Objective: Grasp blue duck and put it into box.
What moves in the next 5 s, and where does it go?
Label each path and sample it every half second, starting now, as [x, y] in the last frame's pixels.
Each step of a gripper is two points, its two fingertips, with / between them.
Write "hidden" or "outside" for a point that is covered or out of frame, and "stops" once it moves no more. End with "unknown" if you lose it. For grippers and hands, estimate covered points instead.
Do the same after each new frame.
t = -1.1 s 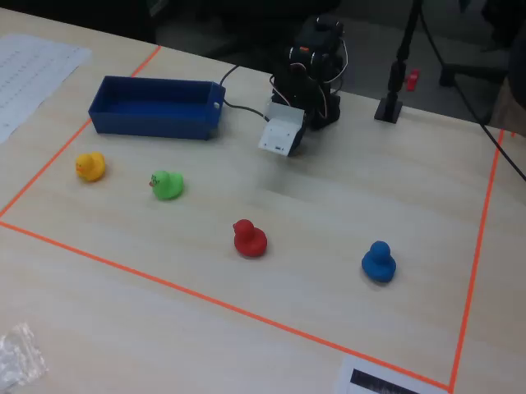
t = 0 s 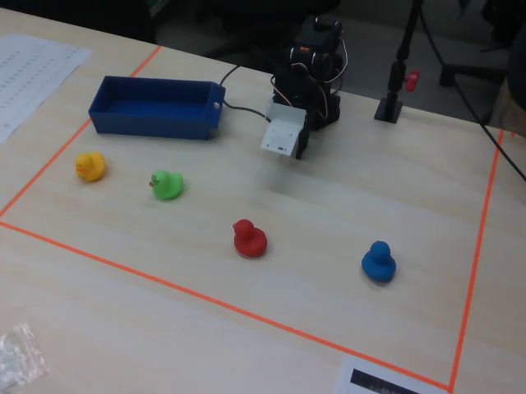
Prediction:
blue rubber duck: [379, 263] [379, 263] [379, 263] [379, 263] [379, 263] [379, 263] [378, 265] [380, 265] [350, 240] [266, 171] [181, 93]
black robot gripper: [295, 158]/[299, 158] [295, 158]/[299, 158] [295, 158]/[299, 158] [307, 165]/[319, 166] [322, 175]/[343, 175] [354, 238]/[380, 236] [363, 265]/[394, 262] [368, 276]/[397, 271] [336, 251]/[363, 248] [256, 178]/[276, 180] [176, 95]/[182, 104]

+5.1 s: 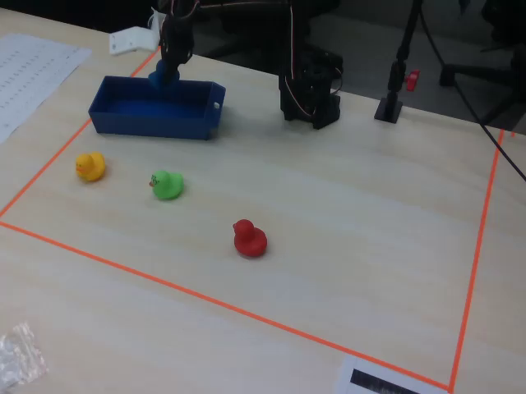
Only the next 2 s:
blue rubber duck: [164, 78] [169, 94] [181, 101] stops
black robot gripper: [160, 79]/[163, 89] [155, 84]/[163, 101] [193, 105]/[205, 122] [269, 152]/[276, 153] [287, 157]/[292, 157]

